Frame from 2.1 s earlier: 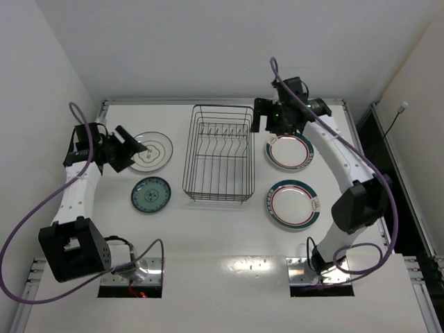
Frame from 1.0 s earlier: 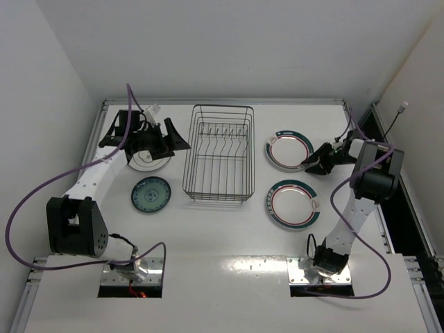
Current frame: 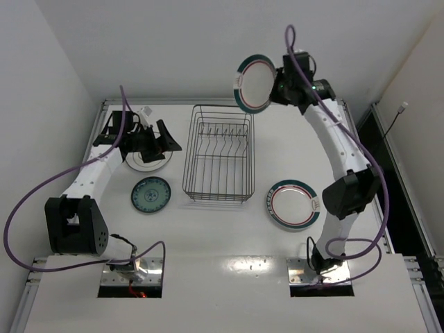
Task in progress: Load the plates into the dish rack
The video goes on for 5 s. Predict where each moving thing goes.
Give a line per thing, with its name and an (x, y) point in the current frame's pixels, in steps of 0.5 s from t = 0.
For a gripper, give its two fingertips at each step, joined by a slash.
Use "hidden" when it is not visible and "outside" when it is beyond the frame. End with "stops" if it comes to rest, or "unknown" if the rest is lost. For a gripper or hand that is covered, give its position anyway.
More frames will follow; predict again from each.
white plate with green and red rim: (255, 84) (256, 116) (248, 121) (245, 128) (243, 134) stops
white plate with green and red rim: (293, 205) (293, 205) (293, 205) (293, 205) (293, 205) (293, 205) (293, 205) (292, 204) (294, 187) (284, 157) (261, 129)
robot's left gripper: (167, 156)/(181, 148) (164, 155)/(178, 147) (163, 156)/(177, 148) (162, 156)/(176, 148) (161, 157)/(175, 149) (161, 157)/(174, 149) (162, 158)/(175, 149) (162, 159)/(175, 150) (161, 159)/(174, 150) (160, 157)/(173, 148) (157, 158)/(171, 149)
robot's right gripper: (273, 96)/(273, 96) (271, 120)/(271, 120) (261, 124)/(261, 124) (247, 150)/(247, 150) (242, 156)/(250, 157) (262, 127)/(283, 130) (305, 202)/(320, 216) (301, 218)/(312, 232) (300, 208)/(300, 208) (325, 139)/(325, 139) (286, 104)/(286, 104)

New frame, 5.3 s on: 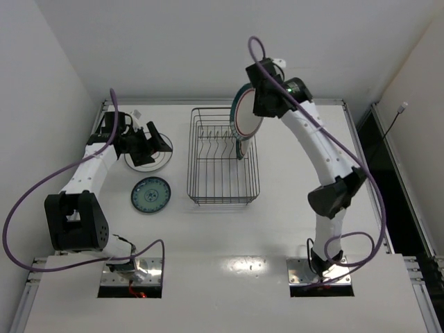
white plate with green and red rim: (248, 112) (243, 123) (240, 119) (233, 117) (233, 116) (234, 119) (238, 130) (239, 135) stops
robot's left gripper: (157, 159)/(171, 149) (157, 160)/(171, 150) (157, 161)/(171, 152) (157, 162)/(171, 152) (157, 162)/(171, 152) (157, 162)/(171, 152) (156, 163)/(171, 153) (139, 169)/(155, 157) (122, 179)/(138, 161) (138, 177)/(145, 163) (144, 159)/(144, 159)
robot's right gripper: (264, 110)/(264, 110) (257, 117)/(258, 117) (253, 113)/(254, 113) (242, 111)/(242, 111) (243, 114)/(243, 114) (246, 112)/(246, 112) (247, 122)/(247, 122) (242, 129)/(246, 128) (233, 108)/(254, 106) (247, 126)/(268, 123) (256, 125)/(278, 123)

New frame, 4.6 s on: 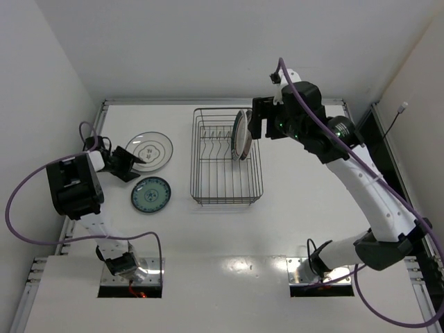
white plate with thin dark rim and floral motif: (149, 151) (151, 141) (185, 110) (210, 126) (233, 108) (234, 133) stops
small teal plate with blue pattern: (151, 194) (151, 194) (151, 194) (151, 194) (151, 194) (151, 194) (151, 194) (151, 194) (156, 192) (173, 177) (167, 135)
robot's left gripper: (141, 173)/(145, 164) (143, 156)/(143, 156) (169, 126)/(169, 126) (192, 142)/(192, 142) (154, 148)/(168, 135) (123, 186)/(144, 171) (123, 197)/(144, 183) (133, 205)/(153, 191) (144, 216)/(158, 201) (163, 197)/(163, 197) (156, 150)/(156, 150)
robot's right gripper: (250, 125)/(271, 123) (255, 126)/(277, 123) (228, 139)/(246, 138) (216, 141)/(225, 145) (239, 122)/(240, 122) (242, 136)/(244, 135) (240, 138)/(242, 138) (225, 141)/(239, 140) (229, 118)/(247, 119) (245, 120)/(262, 121) (224, 141)/(237, 144)

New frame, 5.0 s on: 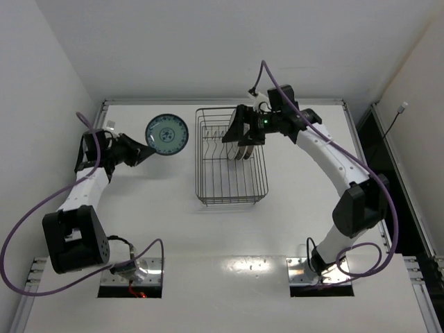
white plate with green and red rim: (249, 135) (249, 135) (249, 135) (249, 134) (248, 131) (246, 124) (246, 121) (246, 120) stops
white plate with green and red rim: (242, 135) (242, 135) (242, 135) (242, 134) (242, 132) (239, 125) (239, 121) (239, 121) (238, 117) stops
white plate with thin dark rim and floral motif: (235, 135) (235, 135) (235, 135) (235, 134) (234, 132) (232, 125) (232, 122) (232, 121) (230, 118) stops
small teal plate with blue pattern: (166, 135) (190, 138) (212, 129) (226, 115) (230, 125) (228, 133) (226, 134) (226, 122) stops
wire dish rack: (230, 157) (230, 157) (230, 157) (230, 156) (229, 153) (228, 146) (228, 144) (228, 143) (225, 138) stops
robot's left gripper: (156, 149)/(156, 149) (178, 153)/(178, 153) (174, 155)/(183, 144) (130, 167)/(148, 154) (119, 166)/(138, 154) (119, 166)/(138, 155) (119, 167)/(139, 157) (119, 170)/(139, 159) (120, 172)/(139, 161) stops
robot's right gripper: (224, 141)/(237, 144) (209, 143)/(217, 148) (218, 145)/(218, 145) (236, 127)/(236, 127) (239, 136)/(240, 136) (232, 144)/(233, 144) (232, 140)/(233, 140) (233, 124)/(234, 124) (226, 122)/(227, 122) stops

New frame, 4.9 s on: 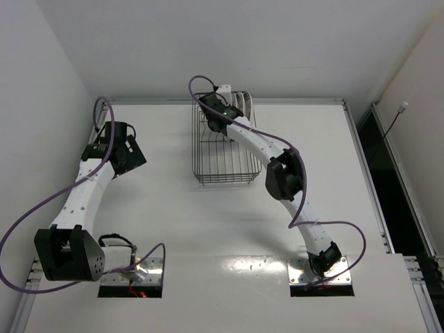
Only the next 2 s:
robot's left gripper: (119, 174)/(139, 164) (119, 175)/(139, 165) (119, 176)/(139, 166) (122, 175)/(142, 165) (141, 163)/(158, 154)
robot's right gripper: (228, 121)/(230, 121) (227, 122)/(228, 123) (225, 126)/(229, 126) (218, 113)/(236, 113) (258, 163)/(282, 163)

